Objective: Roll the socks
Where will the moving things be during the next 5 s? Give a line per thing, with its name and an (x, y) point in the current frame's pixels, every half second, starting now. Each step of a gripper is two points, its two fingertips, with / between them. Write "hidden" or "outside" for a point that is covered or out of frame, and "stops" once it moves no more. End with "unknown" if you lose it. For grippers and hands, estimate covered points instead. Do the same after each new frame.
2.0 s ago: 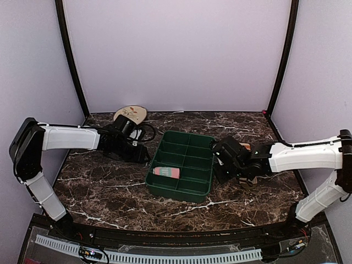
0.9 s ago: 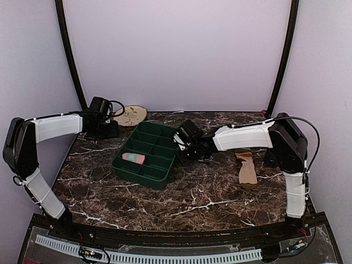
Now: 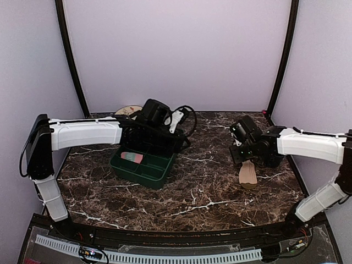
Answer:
green divided tray: (147, 154) (147, 154) (144, 152) (137, 148) (132, 145) stops
pink and teal rolled sock: (131, 157) (131, 157) (131, 157) hidden hidden hidden hidden (114, 144) stops
tan sock with striped cuff: (246, 164) (246, 164) (245, 164) (243, 164) (234, 167) (215, 174) (201, 175) stops
robot's left gripper: (180, 138)/(189, 144) (189, 146)/(198, 153) (183, 163)/(192, 170) (170, 161)/(179, 167) (153, 163)/(162, 169) (153, 148)/(162, 154) (144, 151)/(153, 158) (169, 168)/(175, 177) (175, 172)/(181, 182) (171, 176)/(178, 185) (169, 178)/(177, 186)
robot's right gripper: (232, 155)/(242, 151) (237, 169)/(259, 167) (235, 183)/(255, 183) (230, 184)/(244, 183) (214, 188)/(220, 188) (173, 183)/(178, 183) (165, 176)/(178, 175) (204, 177)/(218, 177) (219, 181)/(230, 186) (219, 175)/(227, 185) (220, 167)/(225, 177)

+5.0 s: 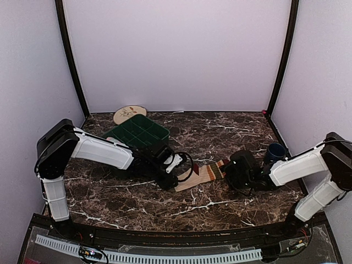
tan sock with striped cuff: (199, 175) (194, 173) (190, 171) (188, 169) stops
robot's left gripper: (169, 178)/(177, 186) (165, 180)/(174, 187) (164, 181)/(172, 188) (163, 181)/(172, 188) (163, 181)/(172, 188) (162, 181)/(171, 188) (160, 182)/(169, 189) (156, 182)/(166, 189) (154, 169)/(165, 176) (143, 149)/(157, 156) (125, 150)/(145, 156)
robot's right gripper: (221, 167)/(226, 178) (214, 157)/(218, 167) (208, 153)/(211, 158) (207, 151)/(208, 154) (207, 144)/(209, 147) (206, 146)/(209, 148) (201, 151)/(204, 153) (198, 151)/(203, 153) (189, 140)/(208, 140) (193, 132)/(204, 133) (171, 183)/(184, 171)

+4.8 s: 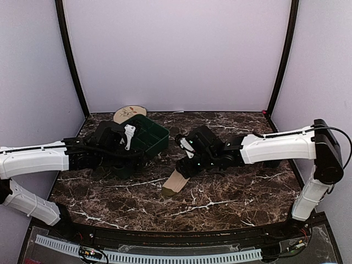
robot's left gripper: (132, 150)/(149, 156) (120, 152)/(140, 157) (113, 153)/(133, 157) (112, 154)/(132, 158) (111, 155)/(131, 160) (111, 154)/(131, 158) (112, 152)/(132, 157) (121, 154)/(141, 160) (138, 150)/(157, 158) (152, 148)/(169, 157) (165, 150)/(181, 161)
robot's right gripper: (177, 169)/(190, 161) (165, 198)/(176, 182) (167, 200)/(176, 185) (168, 197)/(175, 183) (170, 193)/(172, 187) (167, 192)/(168, 190) (153, 188)/(154, 186) (169, 165)/(170, 164) (184, 158)/(186, 158) (191, 156)/(192, 155) (192, 158)/(194, 157)

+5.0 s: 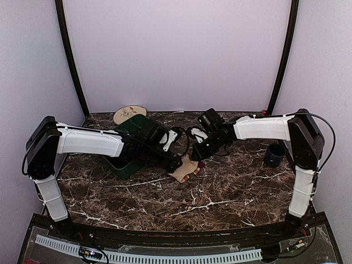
tan sock with striped cuff: (186, 167) (186, 168) (186, 168) (186, 168) (185, 169) (184, 169) (181, 170) (179, 168) stops
robot's left gripper: (165, 153)/(181, 164) (162, 160)/(178, 172) (160, 161)/(176, 173) (157, 163)/(174, 173) (157, 165)/(174, 174) (155, 166)/(173, 176) (155, 168)/(173, 178) (156, 174)/(174, 184) (155, 178)/(172, 188) (157, 151)/(176, 162) (158, 161)/(175, 172)
robot's right gripper: (193, 158)/(194, 158) (193, 159)/(195, 158) (195, 160)/(196, 159) (198, 162)/(201, 161) (201, 161)/(205, 159) (192, 151)/(194, 151) (180, 167)/(182, 168) (178, 164)/(179, 165) (179, 157)/(180, 158) (178, 159)/(179, 160) (176, 162)/(178, 163)

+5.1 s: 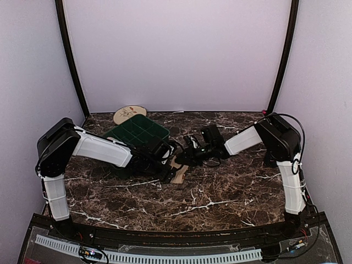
robot's left gripper: (158, 164)/(175, 175) (158, 166)/(175, 175) (158, 167)/(175, 175) (158, 167)/(175, 175) (158, 167)/(175, 176) (158, 167)/(175, 176) (156, 168)/(173, 177) (156, 169)/(173, 178) (156, 152)/(175, 160) (130, 152)/(150, 161) (117, 154)/(137, 162)
robot's right gripper: (176, 162)/(177, 163) (176, 160)/(178, 162) (181, 155)/(182, 157) (181, 153)/(183, 154) (176, 158)/(178, 159) (170, 155)/(172, 157) (169, 155)/(172, 158) (177, 148)/(179, 150) (194, 148)/(199, 148) (180, 180)/(185, 173) (175, 189)/(179, 179)

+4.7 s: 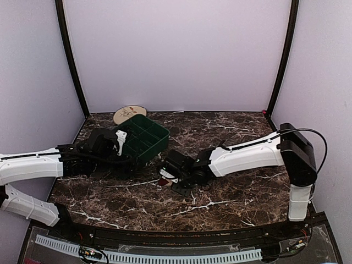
tan sock with striped cuff: (175, 172) (175, 172) (175, 172) (173, 174) (172, 177) (173, 181) (175, 182) (177, 183) stops
robot's left gripper: (121, 153)/(141, 162) (116, 153)/(136, 160) (115, 153)/(135, 160) (116, 154)/(136, 161) (124, 157)/(142, 168) (136, 166)/(150, 179) (150, 170)/(161, 186) (153, 172)/(164, 190) (160, 176)/(167, 196) (165, 178)/(169, 192) (168, 183)/(170, 194)
robot's right gripper: (178, 187)/(182, 179) (175, 188)/(178, 178) (177, 188)/(179, 182) (178, 186)/(178, 186) (176, 188)/(176, 188) (176, 192)/(176, 192) (177, 194)/(177, 194) (181, 193)/(181, 193) stops

